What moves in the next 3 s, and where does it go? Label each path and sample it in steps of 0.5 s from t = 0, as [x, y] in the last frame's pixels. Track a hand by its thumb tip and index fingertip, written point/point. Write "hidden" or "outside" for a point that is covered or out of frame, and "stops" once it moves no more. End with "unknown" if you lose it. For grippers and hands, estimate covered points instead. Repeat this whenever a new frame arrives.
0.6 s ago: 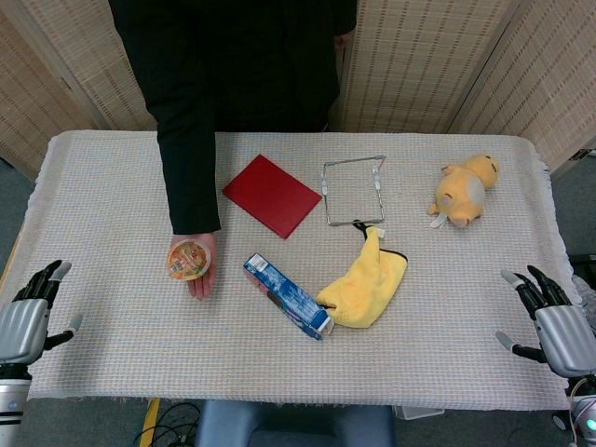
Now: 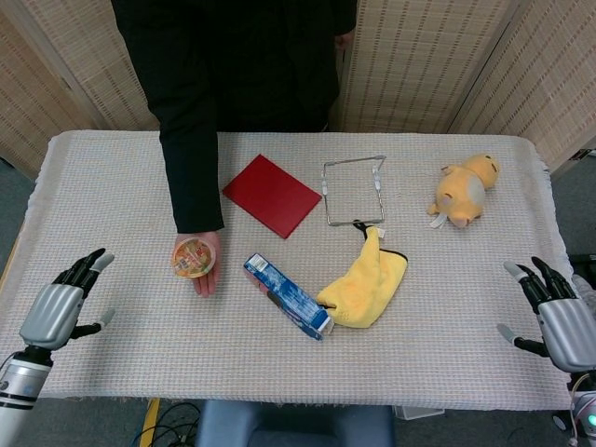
orange fruit jelly cup: [194, 257] [191, 258] [192, 258] [193, 259] [181, 261] [155, 278] [145, 288]
left robot hand: [113, 310]/[113, 256] [174, 290]/[196, 237] [194, 282]/[219, 235] [202, 278]/[216, 240] [194, 275]/[203, 241] [170, 291]/[177, 262] [159, 302]/[167, 273]
right robot hand: [498, 326]/[506, 264] [500, 330]/[507, 269] [507, 332]/[517, 271] [509, 332]/[519, 271] [510, 334]/[521, 272] [507, 333]/[516, 271] [504, 332]/[511, 270]

